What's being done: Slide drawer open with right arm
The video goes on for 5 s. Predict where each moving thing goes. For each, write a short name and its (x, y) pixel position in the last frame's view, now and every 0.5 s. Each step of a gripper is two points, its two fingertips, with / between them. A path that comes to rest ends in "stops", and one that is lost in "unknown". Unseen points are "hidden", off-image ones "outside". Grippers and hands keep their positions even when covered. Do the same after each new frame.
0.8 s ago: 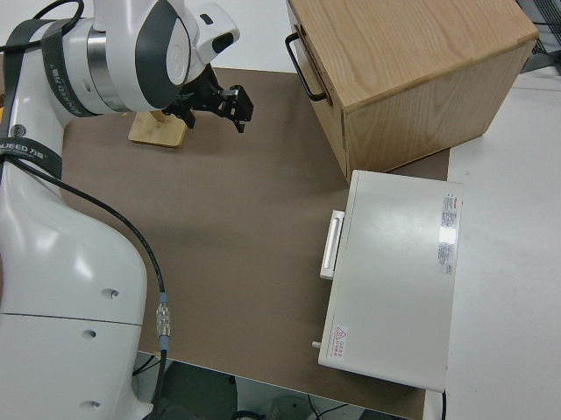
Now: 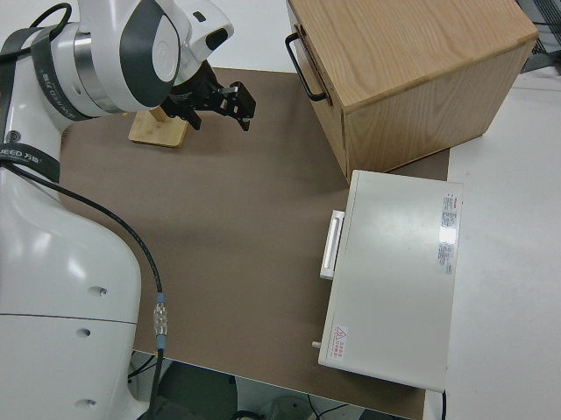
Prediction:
wooden drawer with black handle: (370, 56) (370, 56) (370, 56) (370, 56) (370, 56) (370, 56) (370, 56) (370, 56) (370, 56) (353, 63) (316, 78)
black two-finger gripper: (245, 130)/(197, 129) (244, 127)/(195, 126) (242, 123)/(193, 123) (224, 97)/(189, 109) (239, 86)/(226, 111) (260, 75)/(260, 105) (284, 62)/(288, 94) (299, 58)/(305, 84) (306, 63)/(310, 76) (291, 73)/(293, 79) (252, 87)/(254, 94)

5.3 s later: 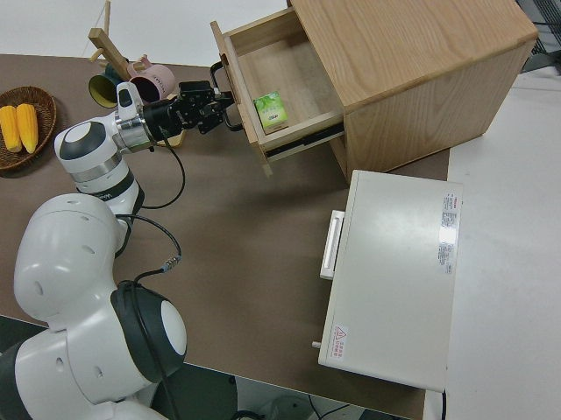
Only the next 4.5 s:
wooden drawer with black handle: (296, 87) (283, 92) (271, 97) stops
small green box: (271, 112) (258, 118) (245, 124) stops
black two-finger gripper: (231, 95)/(232, 102) (217, 101)/(219, 107) (204, 106)/(206, 112) (187, 108)/(193, 121) (168, 107)/(179, 131) (152, 112)/(158, 139) (154, 117)/(142, 135) (179, 113)/(147, 117) (207, 112)/(160, 104) (241, 117)/(192, 105)

